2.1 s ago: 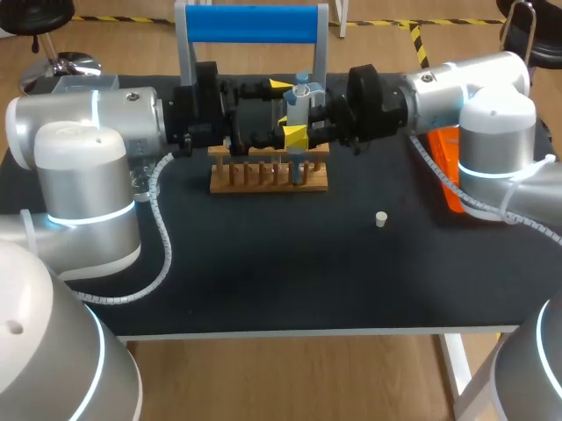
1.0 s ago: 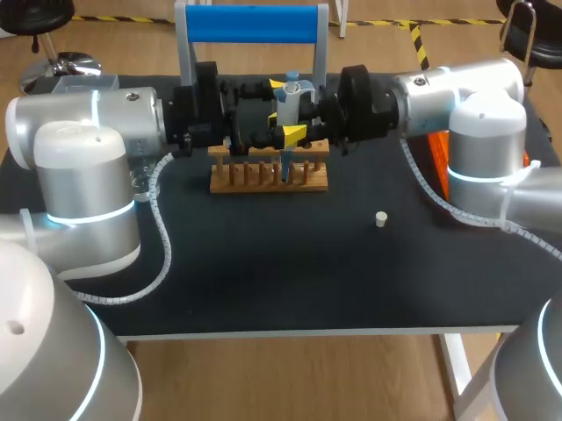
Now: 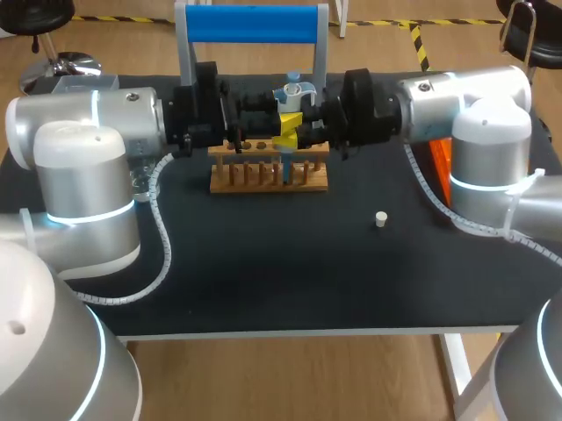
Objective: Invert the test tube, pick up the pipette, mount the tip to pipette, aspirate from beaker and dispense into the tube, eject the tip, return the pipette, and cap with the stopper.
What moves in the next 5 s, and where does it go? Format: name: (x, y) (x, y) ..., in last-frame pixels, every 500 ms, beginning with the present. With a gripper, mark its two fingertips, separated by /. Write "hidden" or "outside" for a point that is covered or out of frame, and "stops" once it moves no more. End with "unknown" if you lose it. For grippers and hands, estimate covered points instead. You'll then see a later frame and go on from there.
white and blue pipette: (290, 122) (290, 123) (290, 123) (290, 123) (290, 123) (290, 123) (290, 123) (280, 122) (269, 122) (257, 121) (198, 94)
robot's left gripper: (298, 102)/(302, 114) (299, 103)/(302, 113) (299, 103)/(302, 113) (299, 103)/(302, 113) (299, 103)/(302, 113) (299, 103)/(302, 113) (299, 103)/(302, 113) (299, 103)/(302, 113) (299, 103)/(302, 113) (264, 101)/(269, 110) (197, 69)/(203, 76)
robot's right gripper: (268, 136)/(266, 126) (270, 143)/(266, 123) (309, 155)/(301, 120) (339, 117)/(343, 86) (322, 80)/(331, 51) (310, 48)/(321, 21) (302, 52)/(313, 25) stops

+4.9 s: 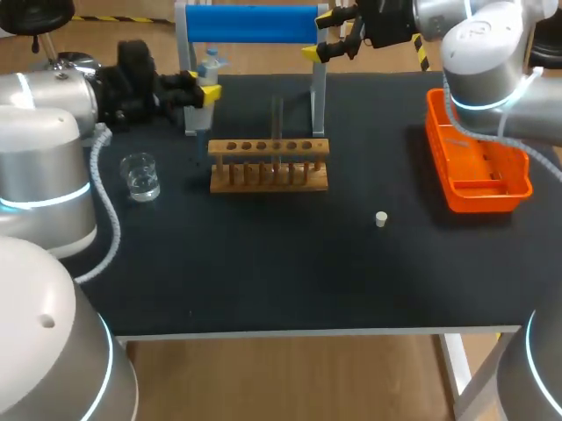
white and blue pipette: (205, 100) (178, 78) (171, 71) (170, 68) (170, 56) (177, 44) (181, 37) (190, 34) (199, 34) (204, 34) hidden
robot's left gripper: (211, 79)/(217, 86) (175, 50)/(183, 57) (178, 48)/(185, 55) (177, 48)/(184, 55) (176, 34)/(185, 40) (181, 20)/(190, 25) (185, 12)/(195, 15) (190, 12)/(201, 15) (195, 15)/(206, 17) (197, 12)/(208, 13) (199, 20)/(210, 22)

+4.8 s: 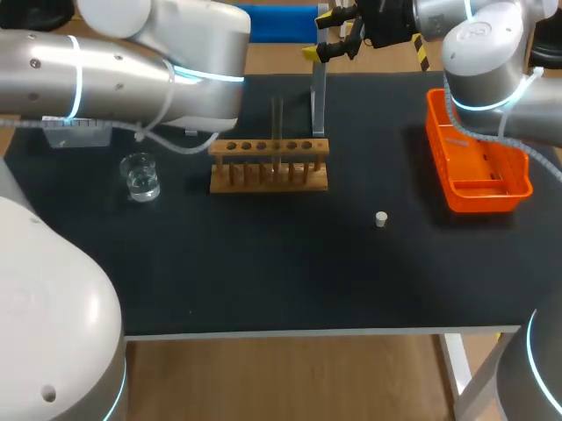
robot's left gripper: (198, 17)/(209, 18) (200, 24)/(211, 26) (193, 25)/(226, 29) (192, 23)/(231, 30) (193, 18)/(229, 34) (208, 32)/(232, 59) (222, 52)/(231, 83) (242, 71)/(248, 102) (261, 87)/(267, 118) (274, 100)/(277, 131) (282, 100)/(286, 130)

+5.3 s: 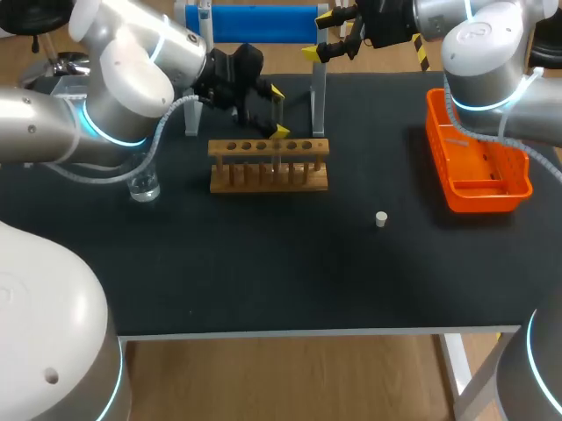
robot's right gripper: (302, 53)/(313, 26) (302, 53)/(313, 26) (302, 53)/(313, 26) (302, 53)/(313, 26) (302, 53)/(313, 26) (302, 53)/(313, 26) (302, 53)/(313, 26) (306, 56)/(317, 28) (363, 109)/(373, 78) (404, 186)/(414, 153) (402, 200)/(413, 166)

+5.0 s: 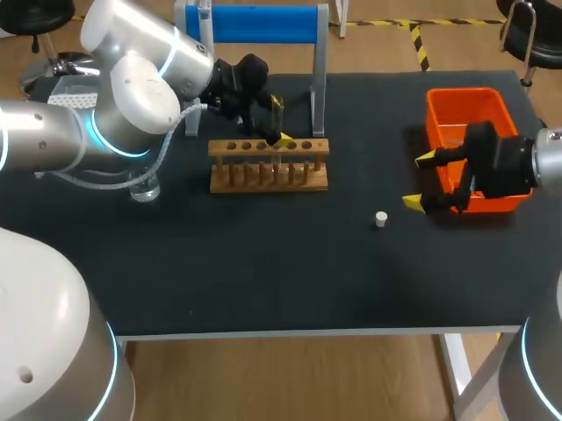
robot's right gripper: (402, 200)/(413, 166) (398, 210)/(410, 178) (388, 229)/(406, 197) (382, 230)/(400, 204) (383, 228)/(398, 207) (381, 229)/(394, 210) (376, 229)/(389, 211) (373, 228)/(385, 212) stops

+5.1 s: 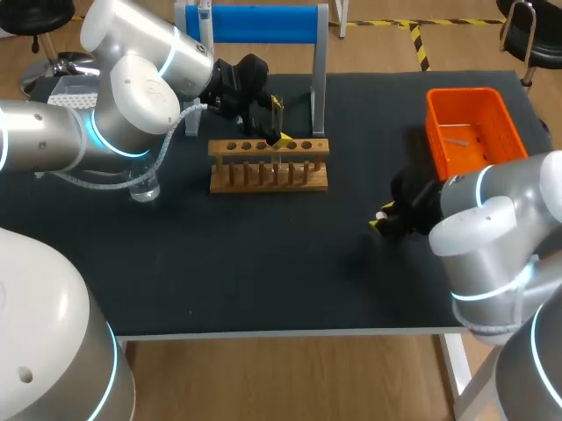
small white stopper: (381, 219) (381, 219) (380, 219) (378, 218) (373, 190) (370, 153) (382, 144) (379, 133) (354, 112) (329, 96) (318, 90)
robot's right gripper: (371, 226)/(381, 213) (372, 224)/(380, 215) (374, 224)/(381, 216) (375, 222)/(379, 218) (366, 201)/(371, 197) (364, 149)/(367, 144) (380, 144)/(383, 139) (383, 143)/(385, 137) (351, 112)/(352, 106) (325, 100)/(326, 95) (308, 91)/(308, 85)

